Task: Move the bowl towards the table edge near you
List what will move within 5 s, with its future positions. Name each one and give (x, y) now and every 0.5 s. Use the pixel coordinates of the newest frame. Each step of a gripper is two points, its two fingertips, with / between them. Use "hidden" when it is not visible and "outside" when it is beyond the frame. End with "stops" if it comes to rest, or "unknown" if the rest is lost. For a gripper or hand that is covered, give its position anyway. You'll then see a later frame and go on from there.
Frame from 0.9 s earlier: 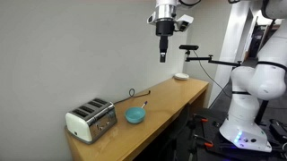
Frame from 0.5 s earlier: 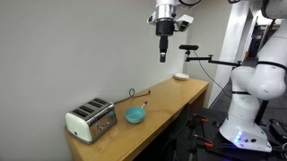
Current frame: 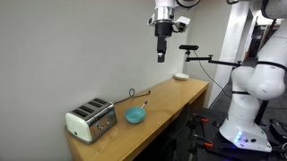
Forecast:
teal bowl: (135, 115) (135, 115) (135, 115) (135, 115) (135, 115) (135, 115) (135, 115) (133, 117) (137, 117) (142, 116) (146, 115)
gripper: (161, 62)/(160, 62) (157, 71)/(149, 71) (159, 90)/(148, 91) (158, 107)/(147, 107) (152, 110)/(141, 109) (150, 112)/(139, 112) (147, 115)/(140, 114) (144, 116)/(143, 116) (144, 116)/(144, 116) (151, 114)/(151, 114) (157, 114)/(157, 114)

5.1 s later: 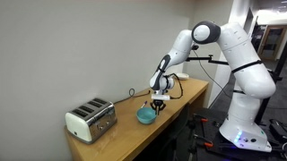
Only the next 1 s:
gripper: (158, 115)/(156, 114) (160, 110)/(152, 109) (157, 99)/(147, 99)

